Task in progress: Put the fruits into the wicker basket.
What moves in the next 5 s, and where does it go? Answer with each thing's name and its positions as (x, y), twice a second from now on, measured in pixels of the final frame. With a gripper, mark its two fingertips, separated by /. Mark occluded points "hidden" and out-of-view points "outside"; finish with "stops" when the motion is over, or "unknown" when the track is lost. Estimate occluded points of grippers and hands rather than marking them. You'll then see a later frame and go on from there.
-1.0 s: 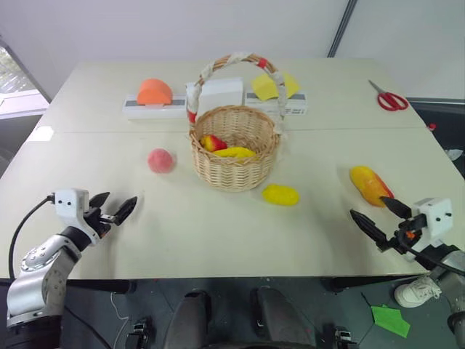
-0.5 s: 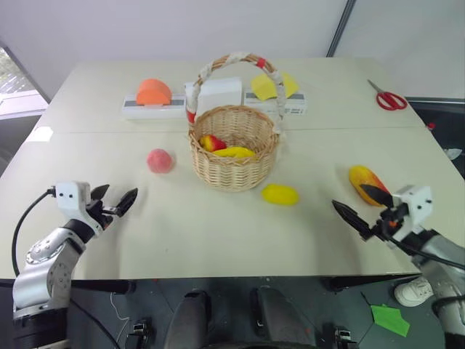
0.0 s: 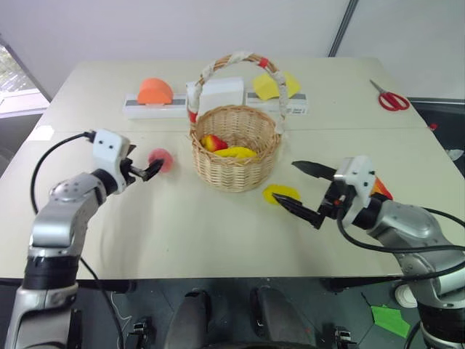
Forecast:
pink peach: (160, 161) (162, 159) (166, 121) (232, 140) (235, 143) stops
yellow lemon: (280, 195) (280, 195) (280, 195) (280, 195) (281, 193) (275, 182) (250, 134) (259, 141) (256, 144) stops
yellow-red mango: (371, 186) (371, 186) (371, 186) (371, 186) (371, 186) (371, 186) (371, 186) (371, 186) (371, 186) (351, 173) (299, 148)
left gripper: (137, 145)/(164, 159) (158, 153)/(179, 159) (158, 110)/(186, 125) (230, 115)/(252, 139) (222, 144)/(239, 173) (215, 159)/(229, 191) (199, 152)/(216, 180) (214, 152)/(232, 183) (253, 167)/(266, 203) (247, 172)/(259, 206) (218, 165)/(234, 195)
right gripper: (272, 193)/(291, 163) (249, 204)/(267, 169) (251, 194)/(268, 161) (262, 190)/(280, 159) (268, 197)/(280, 174) (267, 190)/(276, 173) (241, 142)/(256, 126) (270, 154)/(293, 126) (335, 181)/(361, 164) (331, 177)/(352, 164) (281, 152)/(302, 132)

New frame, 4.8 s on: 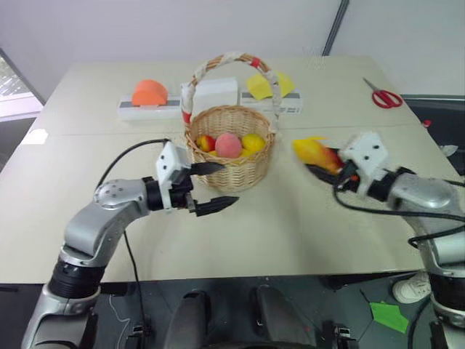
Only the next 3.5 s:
pink peach: (233, 145) (233, 145) (237, 145) (245, 144) (253, 143) (307, 131) (330, 130) (341, 130)
yellow lemon: (256, 144) (256, 144) (261, 144) (271, 142) (282, 141) (342, 138) (363, 142) (374, 144)
yellow-red mango: (320, 156) (268, 136) (232, 130) (243, 130) (254, 131) (316, 122) (340, 122) (352, 123)
wicker basket: (235, 135) (235, 135) (240, 135) (252, 133) (264, 132) (328, 124) (351, 124) (363, 125)
yellow banana: (234, 154) (234, 154) (238, 154) (249, 152) (259, 151) (316, 141) (337, 142) (348, 142)
small red-yellow pear: (213, 144) (213, 144) (217, 143) (227, 142) (237, 140) (296, 127) (319, 125) (330, 125)
left gripper: (226, 167)/(240, 198) (207, 163)/(225, 191) (201, 159)/(220, 187) (206, 157)/(224, 185) (210, 155)/(228, 183) (202, 159)/(221, 182) (180, 164)/(201, 182) (162, 170)/(185, 185)
right gripper: (304, 164)/(324, 148) (246, 135)/(269, 109) (234, 125)/(253, 93) (265, 130)/(276, 103) (297, 135)/(299, 113) (340, 145)/(352, 125) (324, 163)/(348, 144) (294, 176)/(317, 158)

